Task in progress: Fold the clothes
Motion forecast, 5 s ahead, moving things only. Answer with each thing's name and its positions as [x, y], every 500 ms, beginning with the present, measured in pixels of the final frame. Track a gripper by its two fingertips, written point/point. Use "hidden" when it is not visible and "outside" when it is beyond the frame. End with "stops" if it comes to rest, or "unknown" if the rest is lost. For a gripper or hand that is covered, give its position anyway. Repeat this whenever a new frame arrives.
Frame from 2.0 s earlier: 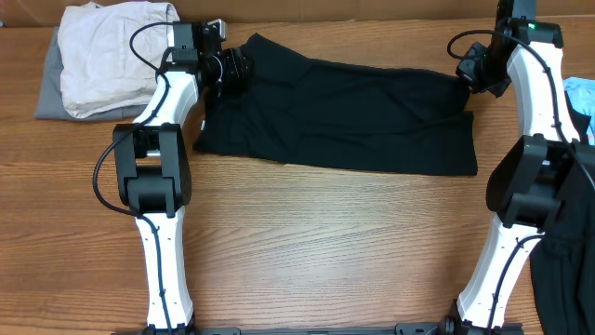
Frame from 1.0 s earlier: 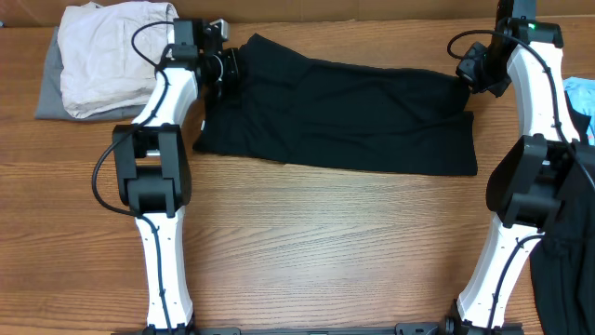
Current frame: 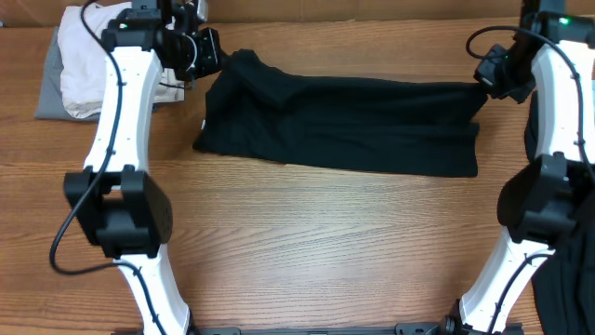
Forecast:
black shirt: [333, 121] [335, 128] [335, 133] [333, 135] [333, 135] [333, 136] [334, 135] [337, 138] [338, 138] [338, 138] [329, 138]
robot's left gripper: [225, 62]/[226, 62] [214, 95]/[214, 95] [212, 136]/[217, 134] [199, 101]/[220, 96] [253, 111]/[253, 111] [235, 125]/[235, 125] [206, 125]/[206, 125] [169, 111]/[170, 111] [256, 120]/[262, 119] [260, 133]/[265, 133] [202, 133]/[203, 133]
robot's right gripper: [487, 90]/[487, 90] [488, 100]/[488, 100] [472, 131]/[474, 133] [467, 113]/[506, 134] [441, 125]/[441, 125] [435, 144]/[435, 144] [448, 142]/[448, 142] [495, 141]/[495, 141] [453, 131]/[453, 131] [438, 157]/[438, 157] [458, 159]/[458, 159]

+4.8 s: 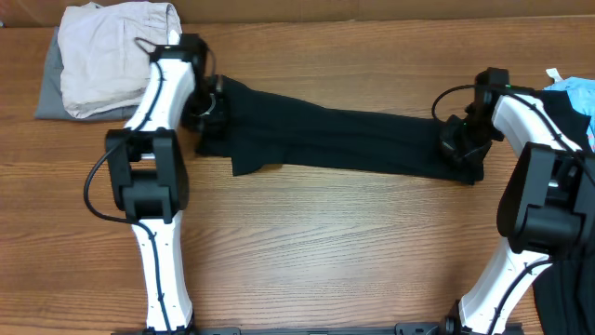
black shirt: [337, 138] [319, 139] [319, 139] [316, 139] [342, 142] [324, 140] [316, 139] [308, 137] [302, 136] stops
robot's left gripper: [220, 132]/[222, 131] [177, 114]/[198, 110] [166, 113]/[207, 104] [169, 111]/[209, 102] [172, 110]/[212, 101] stops
robot's right gripper: [444, 156]/[444, 157] [470, 117]/[499, 135] [454, 144]/[487, 166] [442, 164]/[442, 164] [478, 168]/[478, 168] [433, 137]/[433, 137] [369, 134]/[369, 134] [340, 137]/[343, 138] [337, 128]/[367, 141] [351, 126]/[357, 130] [315, 122]/[319, 124]

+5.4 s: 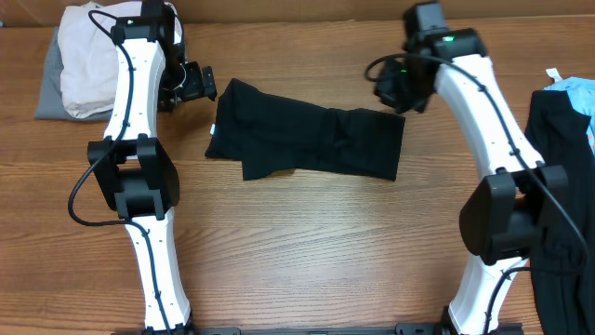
black shirt: [302, 136] [302, 136] [302, 136] [302, 136] [302, 136] [303, 136] [305, 137] [279, 131] [271, 123] [293, 123] [308, 127]
robot's left gripper: [174, 109]/[214, 98] [174, 109]/[214, 98] [174, 110]/[214, 98] [176, 109]/[215, 98] [187, 112]/[220, 100] [214, 122]/[241, 112] [252, 124]/[268, 120] [225, 121]/[226, 121] [223, 92]/[224, 92] [281, 96]/[282, 96] [285, 89]/[286, 89]
robot's right gripper: [384, 101]/[385, 102] [355, 140]/[355, 140] [326, 130]/[326, 130] [332, 120]/[353, 131] [480, 47]/[510, 82] [519, 65]/[547, 105] stops

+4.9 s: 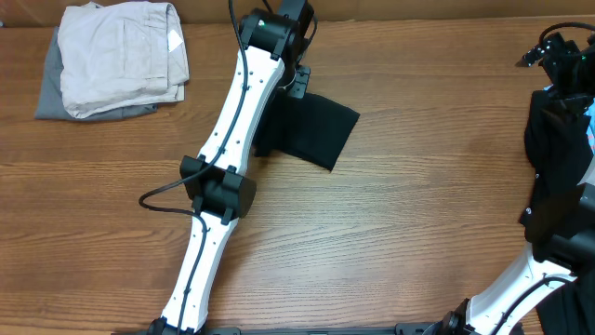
black shirt: [305, 127] [320, 128] [330, 133] [333, 140] [335, 139] [337, 136] [338, 136] [343, 138] [347, 140] [347, 140] [342, 139]
robot's left gripper: [285, 94]/[286, 95] [301, 77]/[303, 78] [335, 107]/[338, 108] [343, 138]/[359, 143] [363, 154]/[383, 160] [326, 69]/[338, 72] [366, 121]/[370, 122] [388, 148]/[396, 151] [364, 154]/[405, 166] [312, 110]/[342, 116] [309, 145]/[330, 149]

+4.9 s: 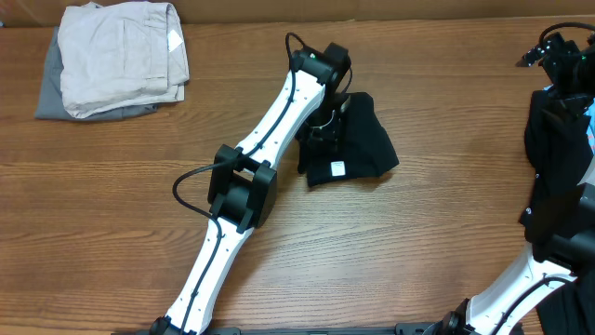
black shirt: [347, 140] [326, 135] [326, 136] [335, 137] [354, 139] [381, 147] [383, 149] [383, 149] [383, 149] [384, 149] [374, 140]
robot's left gripper: [315, 145]/[336, 149] [289, 123]/[320, 128] [299, 79]/[316, 82] [281, 129]/[281, 129] [318, 163]/[318, 163] [369, 158]/[377, 160] [297, 68]/[331, 78] [327, 101]/[350, 110] [342, 121]/[359, 126] [358, 119]/[373, 123] [362, 120]/[363, 120]

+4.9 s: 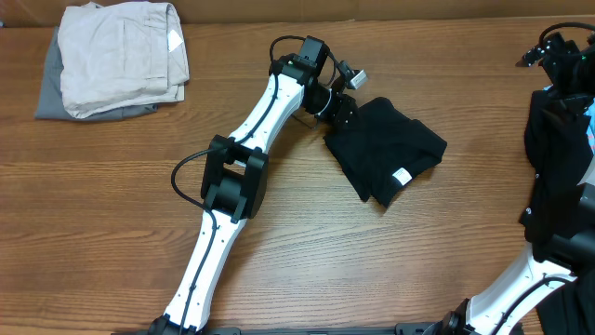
black shirt: [385, 150] [328, 99] [242, 47] [194, 33] [176, 36] [157, 38] [143, 42] [130, 45] [120, 48] stops
robot's left gripper: [366, 122]/[366, 122] [296, 74]/[297, 74] [214, 28]/[215, 28] [164, 13]/[165, 13] [144, 21]/[145, 21] [113, 25]/[114, 24] [101, 27]/[102, 26] [93, 48]/[95, 47] [44, 69]/[79, 49] [64, 13]/[64, 13] [117, 36]/[117, 36]

